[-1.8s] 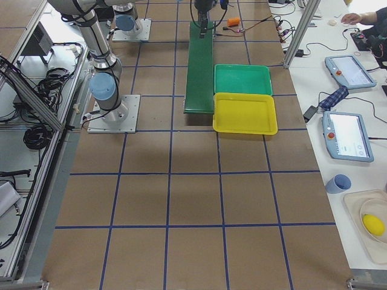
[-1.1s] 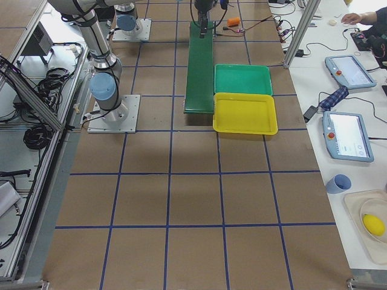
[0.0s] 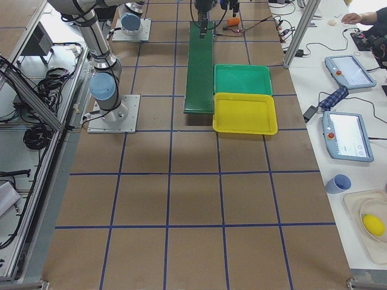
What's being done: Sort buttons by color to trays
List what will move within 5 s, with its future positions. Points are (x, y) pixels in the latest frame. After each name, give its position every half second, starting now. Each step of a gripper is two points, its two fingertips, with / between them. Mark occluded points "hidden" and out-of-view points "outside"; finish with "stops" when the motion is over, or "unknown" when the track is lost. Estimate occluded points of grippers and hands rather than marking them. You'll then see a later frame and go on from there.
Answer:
plain orange cylinder: (233, 22) (233, 22) (233, 21) (226, 17) (219, 14) hidden hidden hidden hidden hidden (200, 31)
robot's left gripper: (230, 12)/(233, 18) (231, 19)/(234, 26) (231, 24)/(233, 27) (230, 17)/(230, 19) (218, 18)/(217, 19) (208, 22)/(205, 23) (200, 27)/(197, 27) (200, 30)/(197, 30) (201, 31)/(197, 32) (201, 32)/(194, 32) (202, 31)/(192, 32)

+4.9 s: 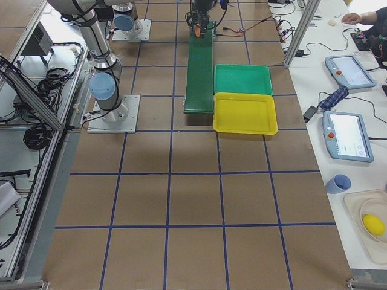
plain orange cylinder: (200, 31) (200, 32) (201, 34) (201, 35) (201, 37) (201, 39) (201, 40) (200, 42) (200, 43) stops
robot's left gripper: (202, 31)/(193, 32) (206, 24)/(193, 26) (209, 3)/(198, 8) outside outside outside outside outside outside outside outside

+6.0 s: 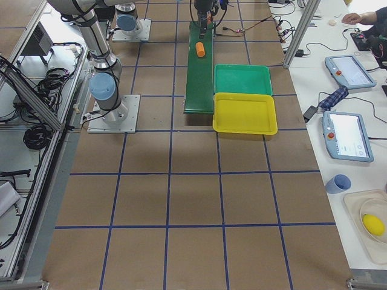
plain orange cylinder: (200, 50) (200, 51) (200, 53) (200, 55) (200, 57) (200, 59) (200, 61) (200, 63) (200, 65) (200, 67) (200, 69)
orange cylinder with white print: (207, 18) hidden hidden (202, 30) (202, 31) (202, 33) (202, 35) (202, 36) (202, 38) (202, 39) (202, 41)
robot's left gripper: (204, 20)/(211, 22) (199, 22)/(205, 24) (198, 22)/(206, 24) (198, 10)/(208, 15) outside/(205, 3) outside/(203, 3) (205, 2)/(202, 8) (205, 5)/(201, 10) (204, 9)/(202, 12) (206, 8)/(205, 10) (212, 7)/(210, 10)

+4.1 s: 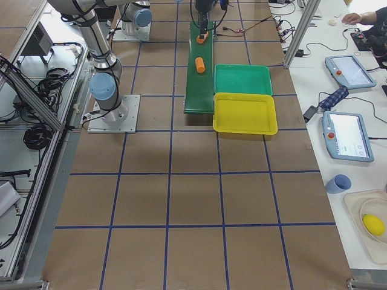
plain orange cylinder: (200, 65) (200, 67) (200, 69) (200, 72) (200, 74) (200, 76) (200, 78) (200, 80) (200, 83) (200, 85) (199, 87)
orange cylinder with white print: (202, 38) (202, 40) (202, 41) (202, 43) (202, 45) (202, 46) (202, 48) hidden hidden hidden hidden
robot's left gripper: (204, 9)/(202, 12) (207, 7)/(206, 9) (212, 9)/(211, 11) (211, 18)/(211, 20) (208, 25)/(209, 27) (205, 25)/(206, 28) (204, 21)/(205, 28) (209, 9)/(211, 15) outside/(214, 2) stops
robot's right gripper: (200, 25)/(202, 38) (200, 25)/(202, 38) (200, 25)/(202, 38) (200, 26)/(202, 38) (200, 27)/(202, 40) (201, 36)/(202, 48) (201, 49)/(202, 60) (196, 58)/(201, 69) (196, 65)/(206, 75) (198, 78)/(213, 84) (195, 86)/(211, 88)

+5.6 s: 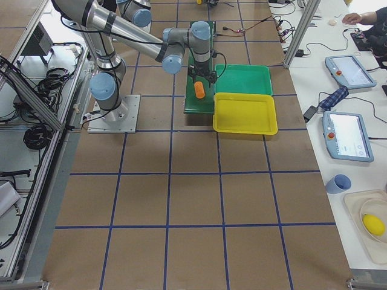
plain orange cylinder: (199, 90) (199, 92) (199, 94) (199, 97) (199, 99) (199, 101) (199, 103) (201, 113) (204, 126) (207, 135) (207, 135)
orange cylinder with white print: hidden hidden hidden (201, 63) (201, 65) (201, 67) (201, 69) (201, 71) (201, 73) (201, 75) (201, 78)
robot's left gripper: (207, 3)/(214, 7) (208, 6)/(213, 8) (207, 4)/(214, 7) (209, 6)/(213, 8) (209, 4)/(212, 6) (205, 8)/(207, 10) (201, 17)/(202, 20) (199, 23)/(200, 26) (199, 21)/(201, 25) (203, 1)/(208, 6) outside
robot's right gripper: (195, 82)/(210, 87) (196, 77)/(205, 87) (198, 71)/(201, 83) stops

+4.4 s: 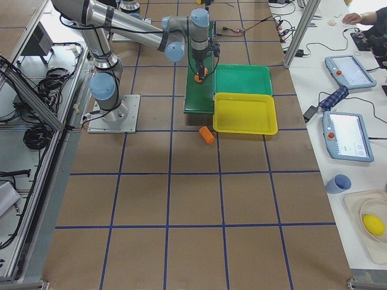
orange cylinder with white print: (201, 75) (201, 77) (201, 79) (201, 82) (201, 84) (201, 86) (201, 88) (201, 90) (201, 92) (201, 94) (201, 96)
yellow push button: hidden hidden (204, 56) (204, 57) (204, 59) (204, 61) (203, 63) (203, 65) (203, 67) (203, 69) (203, 70)
robot's left gripper: (202, 5)/(206, 11) outside outside outside/(211, 1) outside/(210, 4) (207, 1)/(208, 4) outside (213, 2)/(214, 5) (207, 18)/(208, 20) (204, 23)/(204, 26) (206, 17)/(208, 22)

